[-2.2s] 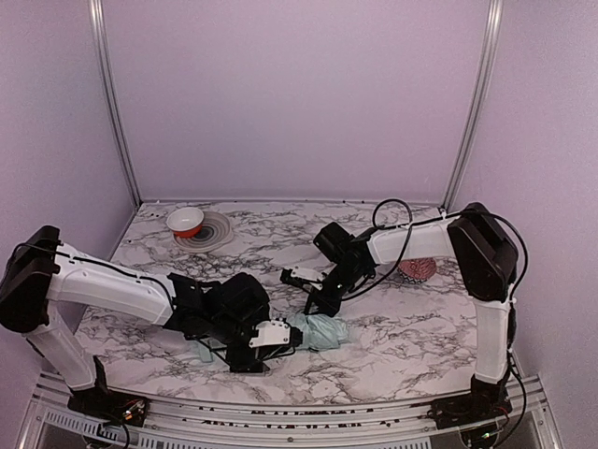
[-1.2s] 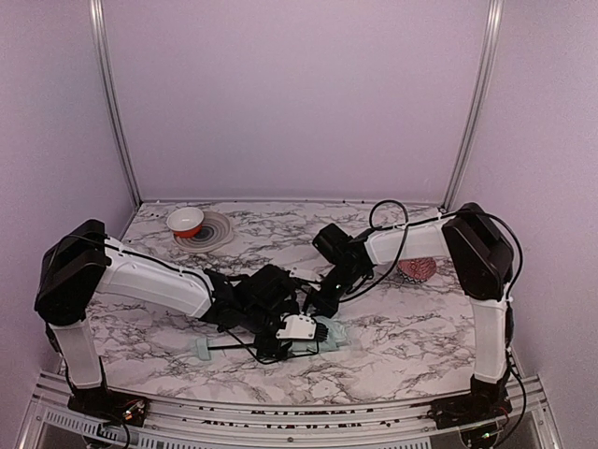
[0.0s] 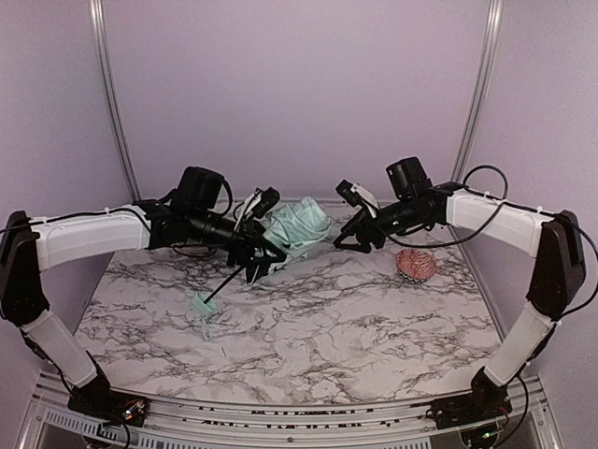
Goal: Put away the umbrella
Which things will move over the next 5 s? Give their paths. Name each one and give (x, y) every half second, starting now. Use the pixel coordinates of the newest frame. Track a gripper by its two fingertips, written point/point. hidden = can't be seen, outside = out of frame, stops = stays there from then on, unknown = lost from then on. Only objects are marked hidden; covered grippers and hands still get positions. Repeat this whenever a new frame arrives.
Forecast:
mint green folding umbrella: (280, 241) (278, 226) (278, 218) (281, 213) (281, 213) (278, 229) (280, 293) (282, 305) (282, 305) (281, 294) (286, 295)
robot's left gripper: (284, 253)/(285, 259) (281, 237)/(278, 243) (282, 231)/(278, 236) (284, 227)/(280, 232) (285, 226)/(281, 231) (283, 241)/(286, 244) (284, 297)/(290, 300) (268, 306)/(285, 319) (274, 314)/(277, 317) (266, 298)/(270, 301) (274, 299)/(278, 303)
robot's right gripper: (335, 245)/(342, 234) (320, 247)/(317, 226) (299, 260)/(302, 228) (299, 241)/(307, 219) (298, 232)/(300, 227) (299, 260)/(299, 260) (300, 310)/(300, 309) (295, 314)/(295, 314) (296, 314)/(296, 314) (314, 321)/(314, 320) (298, 302)/(298, 302)

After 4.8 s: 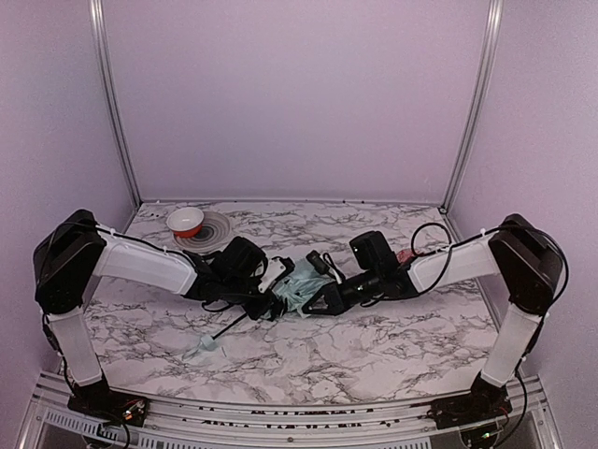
mint green folding umbrella: (286, 294) (286, 296) (287, 297) (289, 295) (288, 298) (299, 318) (301, 325) (302, 331) (302, 334) (288, 302) (299, 239)
robot's left gripper: (270, 299)/(273, 303) (276, 304)/(279, 308) (278, 304)/(281, 309) (278, 302)/(282, 306) (278, 304)/(281, 308) (286, 318)/(288, 324) (290, 326)/(291, 332) (290, 329)/(291, 335) (289, 330)/(290, 336) (274, 312)/(277, 317) (289, 224)/(293, 228)
robot's right gripper: (303, 310)/(303, 310) (290, 295)/(290, 295) (286, 289)/(287, 289) (285, 280)/(290, 285) (287, 277)/(291, 280) (295, 280)/(300, 279) (312, 290)/(317, 285) (297, 316)/(298, 314) (304, 318)/(305, 317) (337, 262)/(345, 261) (329, 202)/(344, 188)

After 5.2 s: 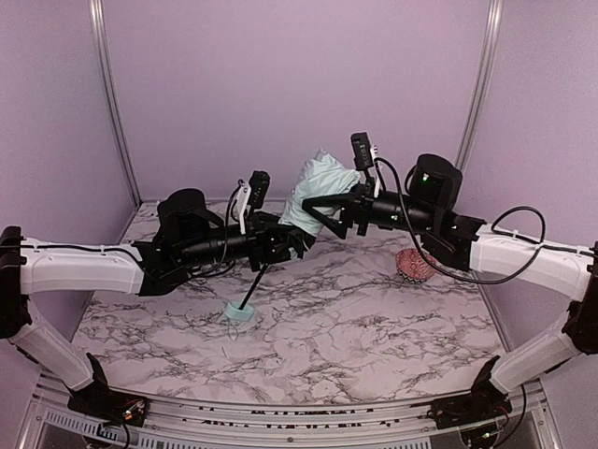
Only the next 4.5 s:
mint green folding umbrella: (305, 208) (306, 206) (332, 161) (319, 211) (306, 260) (306, 244) (306, 308) stops
robot's left gripper: (302, 227)/(304, 231) (300, 219)/(312, 237) (243, 222)/(272, 243) (225, 215)/(257, 234) (226, 222)/(258, 241) (221, 222)/(254, 239) (219, 232)/(253, 247) (211, 234)/(245, 249) (139, 236)/(173, 238) (111, 254)/(144, 249)
robot's right gripper: (304, 203)/(315, 183) (297, 191)/(302, 181) (323, 143)/(336, 134) (313, 198)/(326, 186) (295, 261)/(304, 249) (292, 237)/(298, 233) (289, 300)/(306, 303) (331, 236)/(355, 241) (433, 212)/(459, 217) (455, 231)/(483, 241)

